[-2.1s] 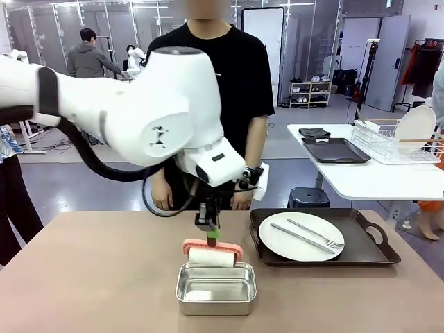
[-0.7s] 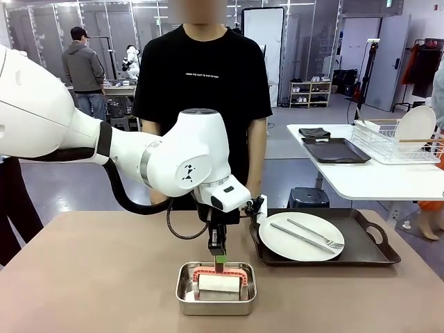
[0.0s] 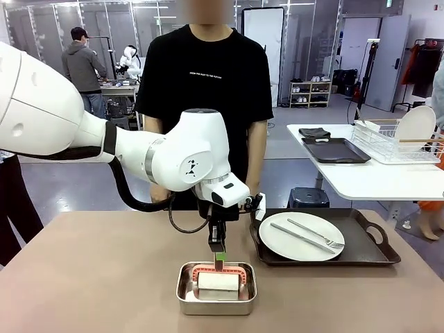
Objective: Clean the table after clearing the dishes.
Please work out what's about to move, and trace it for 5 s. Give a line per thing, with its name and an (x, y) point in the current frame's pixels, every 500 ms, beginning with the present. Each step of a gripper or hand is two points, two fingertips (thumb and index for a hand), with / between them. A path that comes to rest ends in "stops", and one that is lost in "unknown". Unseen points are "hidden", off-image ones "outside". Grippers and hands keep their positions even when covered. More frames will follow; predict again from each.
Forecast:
robot's left gripper: (222, 258)/(223, 253) (222, 257)/(224, 252) (222, 257)/(223, 252) (222, 254)/(224, 250) (220, 253)/(224, 238) (222, 246)/(226, 229) (218, 238)/(222, 221) (218, 240)/(222, 222) (218, 240)/(222, 222) (212, 220)/(213, 205) (149, 170)/(145, 176)

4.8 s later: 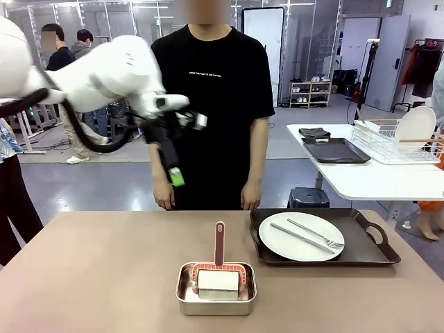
dark tray with handles: (323, 237) (323, 237) (323, 237) (323, 237) (323, 237) (314, 231) (304, 224) (290, 210) (298, 180) (327, 137) (334, 146)
white plate: (302, 237) (302, 237) (302, 237) (302, 237) (302, 237) (297, 232) (291, 224) (285, 212) (297, 181) (326, 138) (334, 146)
metal fork: (317, 234) (317, 234) (317, 234) (317, 234) (317, 234) (310, 228) (301, 219) (288, 205) (297, 177) (324, 137) (330, 144)
metal table knife: (302, 238) (302, 238) (302, 238) (302, 238) (302, 238) (298, 233) (292, 225) (287, 212) (298, 182) (327, 139) (335, 146)
hand on the left: (174, 205)/(171, 210) (174, 205)/(171, 210) (181, 204)/(178, 210) (188, 204)/(186, 210) (216, 199)/(216, 207) (233, 208)/(231, 217) (241, 213)/(241, 223) (238, 211)/(246, 223) (258, 186)/(265, 191) (303, 147)/(311, 151) (319, 150)/(325, 155)
hand on the right: (242, 205)/(246, 210) (242, 205)/(246, 210) (261, 205)/(267, 209) (280, 204)/(289, 208) (341, 198)/(351, 202) (334, 201)/(344, 201) (318, 198)/(326, 194) (283, 184)/(289, 180) (281, 162)/(286, 159) (298, 131)/(300, 128) (300, 132)/(303, 130)
robot's left gripper: (180, 186)/(177, 184) (75, 167)/(74, 184) outside outside stops
robot's right gripper: (440, 192)/outside (440, 192)/outside (440, 192)/outside (440, 192)/outside (440, 192)/outside (440, 192)/outside (440, 192)/outside (440, 192)/outside (440, 192)/outside (438, 191)/(443, 160) (362, 162)/(355, 142)

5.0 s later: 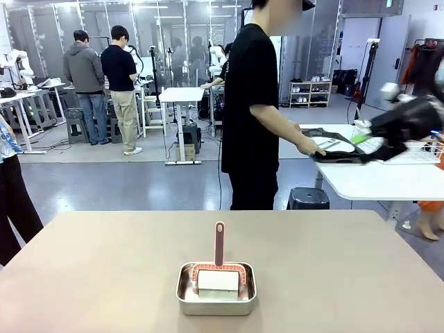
hand on the left: (319, 150)/(325, 155) (327, 154)/(333, 160) (331, 155)/(339, 160) outside outside (298, 163)/(289, 170) (314, 154)/(307, 161) (336, 147)/(330, 153) outside outside outside
hand on the right: (300, 132)/(303, 130) outside outside outside outside outside (310, 136)/(317, 132) outside outside outside outside
robot's right gripper: (362, 162)/(355, 142) (297, 180)/(287, 181) (273, 193)/(268, 204) (275, 192)/(270, 203) (257, 201)/(256, 214) (240, 206)/(242, 217) (236, 210)/(237, 220) (229, 220)/(227, 232) (223, 230)/(221, 242) (224, 238)/(222, 247) (222, 243)/(221, 246)

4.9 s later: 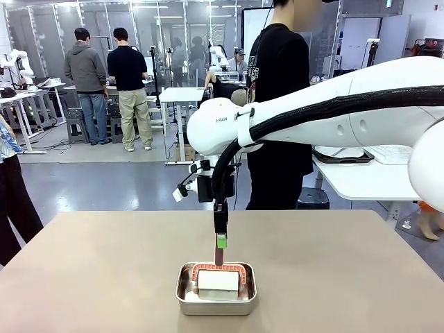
pink lint roller: (219, 264) (219, 264) (219, 264) (219, 264) (220, 257) (239, 216) (274, 210) (287, 222) (287, 223) (283, 230) (285, 230)
metal fork: hidden hidden hidden hidden hidden (336, 95) (359, 96) hidden hidden hidden hidden
metal table knife: (340, 151) (340, 151) (340, 151) (340, 151) (340, 151) (340, 151) (340, 151) hidden hidden hidden (332, 135)
hand on the left: outside outside outside outside outside (333, 101)/(336, 104) (357, 98)/(360, 102) outside outside outside (336, 130)/(338, 136)
robot's right gripper: (223, 242)/(222, 247) (220, 244)/(220, 245) (220, 243)/(220, 245) (221, 243)/(220, 246) (222, 239)/(221, 242) (236, 193)/(232, 196) (285, 186)/(278, 187) (301, 207)/(294, 204) (300, 207)/(293, 204) (298, 215)/(292, 211) (302, 219)/(297, 215)

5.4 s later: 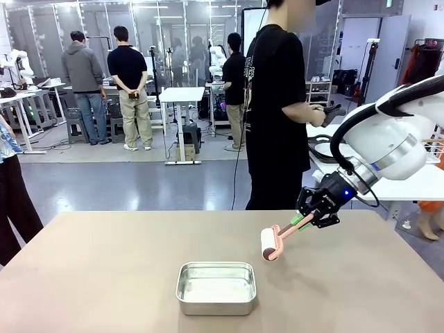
pink lint roller: (281, 238) (273, 246) (269, 248) (290, 248) (311, 248) (322, 247) (328, 247) (333, 247) (338, 247) (345, 246) (365, 246)
metal table knife: (327, 114) (324, 108) (328, 110) (330, 107) (333, 104) (338, 106) (346, 112) (353, 118) (361, 124) (367, 128) (367, 128)
dark grey cloth: (330, 114) (327, 106) (329, 113) (327, 113) (326, 113) (324, 113) (321, 113) (318, 113) stops
hand on the left: (323, 113)/(324, 120) (318, 108)/(320, 114) (325, 108)/(327, 114) (327, 106)/(329, 112) (330, 105)/(332, 111) (332, 110)/(333, 116) (334, 120)/(334, 126) (336, 130)/(335, 137) (338, 140)/(335, 147) (338, 149)/(334, 156) (337, 145)/(332, 151)
robot's right gripper: (298, 228)/(293, 223) (291, 235)/(286, 231) (286, 239)/(281, 234) (294, 239)/(289, 235) (326, 235)/(321, 232) (347, 230)/(340, 229) (351, 229)/(344, 228) (351, 229)/(344, 228) (352, 226)/(345, 225) (359, 229)/(353, 227) (379, 226)/(372, 226)

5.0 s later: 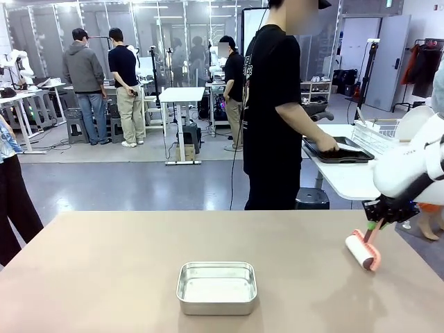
pink lint roller: (365, 246) (395, 246) (404, 246) (414, 237) (423, 216) (423, 217) (423, 218) (414, 210) (388, 194) (336, 186) (302, 198)
white plate: (339, 145) (320, 120) (341, 114) (332, 115) (343, 123) (342, 122) (342, 122) (358, 108) (370, 98) hidden hidden
dark grey cloth: (316, 112) (334, 108) (332, 110) (344, 107) (332, 117) (335, 114) (338, 111) (327, 117) (317, 120) (313, 117) hidden
hand on the left: (337, 145)/(332, 151) (326, 114)/(323, 123) (342, 108)/(338, 116) (332, 112)/(329, 119) (343, 116)/(339, 123) (342, 117)/(338, 124) (342, 118)/(337, 125) (353, 108)/(349, 114) (368, 98)/(365, 104) (379, 96)/(377, 102) outside
hand on the right: outside (324, 106)/(332, 108) (326, 105)/(334, 108) (334, 107)/(341, 105) (325, 112)/(332, 114) (326, 109)/(334, 111) (328, 107)/(336, 109) outside outside outside outside
robot's right gripper: (379, 226)/(372, 226) (403, 224)/(396, 224) (409, 224)/(402, 224) (421, 214)/(413, 215) (430, 192)/(422, 193) (429, 195)/(421, 196) (429, 195)/(421, 196) (429, 195)/(421, 196) (393, 168)/(386, 170) (341, 161)/(337, 165) (292, 190)/(290, 195)

